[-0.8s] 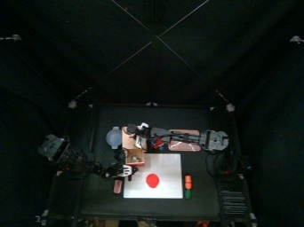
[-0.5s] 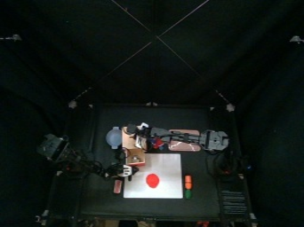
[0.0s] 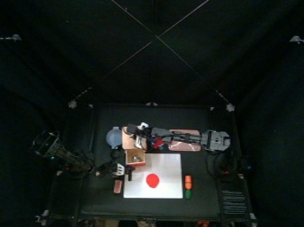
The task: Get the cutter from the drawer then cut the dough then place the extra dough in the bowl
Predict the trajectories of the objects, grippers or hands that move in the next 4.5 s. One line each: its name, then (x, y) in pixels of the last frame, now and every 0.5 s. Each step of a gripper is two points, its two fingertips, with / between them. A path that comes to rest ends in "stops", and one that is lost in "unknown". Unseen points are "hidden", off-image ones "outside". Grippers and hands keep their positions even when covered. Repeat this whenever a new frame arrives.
round metal cutter: (135, 159) (135, 159) (135, 159) (135, 159) (136, 158) (136, 157) (136, 156) (136, 155) (148, 159) (165, 166)
left gripper: (135, 169)/(133, 166) (132, 168)/(131, 164) (130, 165)/(129, 160) (129, 162)/(128, 157) (129, 162)/(128, 157) (128, 161)/(128, 156) (128, 160)/(128, 156) (128, 160)/(127, 155) (128, 158)/(127, 154) (127, 156)/(126, 152)
right gripper: (131, 138)/(132, 136) (134, 147)/(134, 145) (134, 156)/(134, 153) (133, 159)/(134, 156) (134, 159)/(134, 156) (134, 158)/(135, 155) (135, 157)/(136, 155) (136, 156)/(136, 154) (147, 159)/(148, 157) (164, 165)/(164, 163)

